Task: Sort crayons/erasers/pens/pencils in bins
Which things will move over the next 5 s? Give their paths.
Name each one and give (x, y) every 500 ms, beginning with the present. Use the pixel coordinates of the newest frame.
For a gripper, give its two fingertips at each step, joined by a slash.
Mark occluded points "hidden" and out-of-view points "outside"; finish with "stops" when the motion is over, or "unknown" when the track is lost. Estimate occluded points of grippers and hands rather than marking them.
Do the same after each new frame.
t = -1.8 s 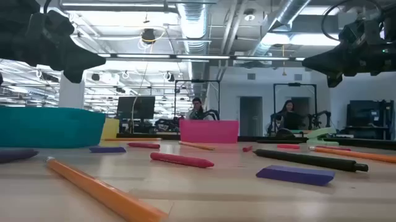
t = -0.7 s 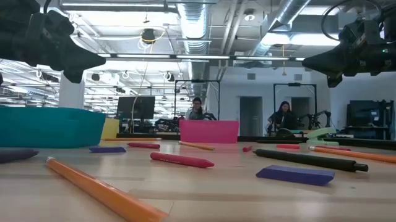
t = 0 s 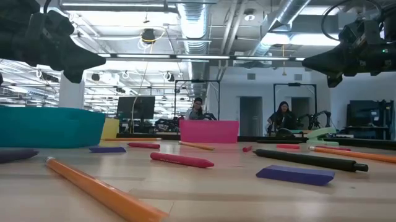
red crayon: (144, 146) (144, 146) (144, 146) (144, 146) (144, 146) (144, 146) (144, 146) (144, 146) (142, 143) (140, 140) (153, 126)
robot's left gripper: (104, 62)/(104, 62) (106, 58)/(106, 58) (108, 53)/(108, 53) (125, 53)/(125, 53) (147, 64)/(147, 64) (157, 99)/(157, 99) (155, 134)/(149, 135) (154, 142)/(147, 145) (151, 149)/(144, 150) (144, 147)/(142, 147) (159, 128)/(158, 129)

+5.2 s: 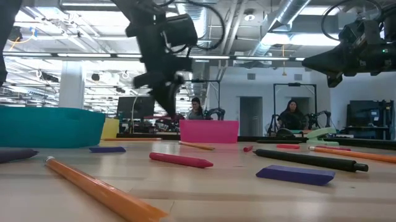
red crayon: (162, 117) (200, 93) hidden hidden hidden hidden hidden hidden hidden hidden hidden
robot's left gripper: (175, 114)/(175, 115) (208, 86)/(209, 86) (214, 104)/(214, 104) (216, 123)/(217, 123) (215, 131)/(215, 131) (211, 124)/(211, 124) (218, 92)/(218, 92) (216, 83)/(216, 83) (198, 72)/(198, 72) (176, 81)/(176, 81) (172, 83)/(172, 83)
robot's right gripper: (304, 63)/(304, 64) (304, 63)/(304, 64) (304, 63)/(303, 65) (304, 64)/(303, 65) (304, 64)/(303, 65) (304, 64)/(303, 65) (304, 64)/(303, 65) (304, 64)/(303, 65) (304, 61)/(303, 62) (302, 54)/(302, 55) (299, 88)/(299, 88)

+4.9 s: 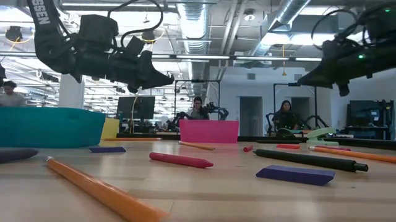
robot's left gripper: (173, 82)/(173, 82) (171, 84)/(171, 84) (171, 89)/(171, 89) (170, 91)/(170, 91) (171, 92)/(171, 92) (171, 93)/(171, 93) (170, 94)/(170, 94) (170, 95)/(170, 95) (170, 97)/(170, 97) stops
robot's right gripper: (298, 81)/(298, 82) (300, 104)/(300, 104) (273, 115)/(273, 115) (272, 126)/(275, 125) (282, 138)/(281, 137) (279, 139)/(278, 137) (280, 142)/(279, 141) (282, 148)/(281, 147) (283, 142)/(283, 142) (288, 142)/(288, 142) (287, 141)/(288, 141)

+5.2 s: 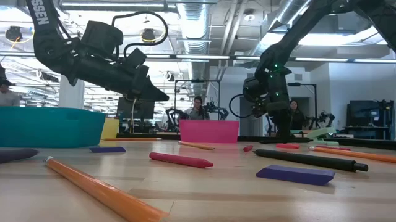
black pen: (285, 141) (270, 114) (226, 83) (193, 49) (184, 37) (181, 30) (181, 29) (161, 45) (135, 67) (110, 88) (100, 115)
robot's left gripper: (169, 99)/(169, 99) (170, 98)/(170, 98) (176, 79)/(177, 74) (177, 46)/(175, 33) (178, 30)/(173, 14) (180, 15)/(176, 3) (179, 11)/(178, 9) (179, 17)/(178, 16) (156, 45)/(156, 45) (122, 86)/(123, 86) (106, 114)/(107, 114)
robot's right gripper: (289, 141)/(289, 141) (271, 113)/(271, 114) (221, 80)/(221, 82) (187, 42)/(187, 44) (180, 27)/(180, 29) (179, 25)/(179, 27) (178, 23)/(178, 28) (202, 29)/(201, 37) (224, 64)/(224, 64) (254, 61)/(254, 61) (259, 50)/(259, 51)

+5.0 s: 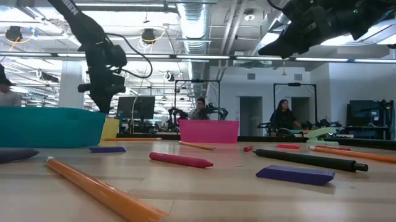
robot's left gripper: (106, 114)/(107, 114) (105, 117)/(106, 117) (102, 124)/(103, 124) (99, 125)/(100, 125) (102, 126)/(103, 126) (100, 126)/(101, 126) (100, 126)/(102, 126) (97, 124)/(101, 124) (116, 88)/(116, 89) (149, 55)/(149, 55) (159, 53)/(159, 53)
robot's right gripper: (259, 50)/(259, 51) (256, 45)/(256, 45) (256, 44)/(256, 44) (256, 44)/(256, 44) (256, 44)/(256, 44) (256, 44)/(256, 44) (256, 44)/(256, 44) (256, 44)/(256, 44) (256, 44)/(256, 45) (259, 53)/(259, 53) (290, 89)/(290, 89)

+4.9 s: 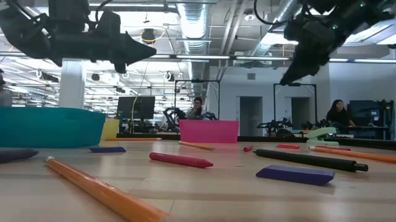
orange pencil: (356, 154) (357, 154) (357, 154) (356, 153) (354, 152) (342, 136) (292, 109) (218, 76) (186, 56) (183, 59) (179, 54)
robot's left gripper: (157, 52)/(157, 52) (164, 57)/(164, 57) (164, 57)/(164, 57) (164, 57)/(164, 57) (164, 59)/(164, 59) (161, 64)/(161, 64) (161, 62)/(161, 61) (172, 46)/(170, 38) (184, 36)/(182, 25) (184, 29)/(183, 28) (172, 34)/(172, 33)
robot's right gripper: (282, 82)/(282, 82) (323, 115)/(327, 116) (331, 144)/(344, 147) (342, 157)/(349, 157) (341, 154)/(344, 153) (320, 130)/(321, 131) (258, 105)/(259, 106) (201, 58)/(202, 60) (181, 44)/(181, 46) (180, 41)/(180, 44) (198, 63)/(200, 70)

